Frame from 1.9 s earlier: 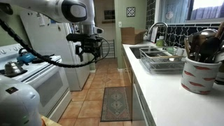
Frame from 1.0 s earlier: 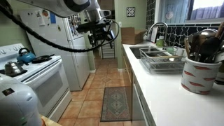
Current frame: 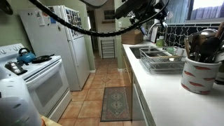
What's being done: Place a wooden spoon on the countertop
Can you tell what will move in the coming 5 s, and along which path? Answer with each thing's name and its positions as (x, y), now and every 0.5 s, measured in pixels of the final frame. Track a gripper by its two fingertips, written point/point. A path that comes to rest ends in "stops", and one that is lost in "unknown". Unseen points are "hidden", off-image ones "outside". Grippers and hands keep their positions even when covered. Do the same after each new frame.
gripper: (163, 28)/(145, 34) (170, 26)/(151, 33) (171, 28)/(152, 34) (177, 34)/(159, 39) (189, 38)/(170, 41) (195, 38)/(175, 42) (194, 40)/(175, 44) (191, 40)/(172, 43) (188, 41)/(177, 43) (191, 41)/(183, 42) (187, 41)/(186, 41)

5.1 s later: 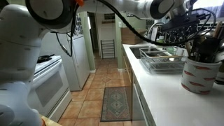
slotted wooden spoon: (193, 62) (192, 58) (193, 48) (196, 41) (198, 47) (198, 58) (196, 70) (194, 81) (194, 81) (197, 82) (195, 88)
gripper: (187, 41)/(186, 41) (186, 35)/(184, 35) (184, 23)/(183, 23) (182, 15)/(181, 15) (181, 19)/(180, 20) (170, 37)/(169, 38) (167, 49)/(166, 49) (173, 55)/(172, 55) (173, 55)/(172, 56) (170, 57)/(169, 58) (168, 64)/(167, 65)

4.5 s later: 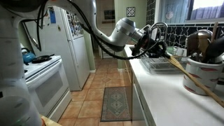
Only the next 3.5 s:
slotted wooden spoon: (197, 82) (195, 88) (193, 94) (192, 96) (192, 99) (191, 101) stops
gripper: (170, 57)/(169, 58) (168, 65)/(167, 66) (166, 72)/(166, 72) (166, 75)/(165, 76) (167, 73)/(163, 77) (168, 71)/(159, 79) (168, 69)/(158, 78) (164, 59)/(151, 68)

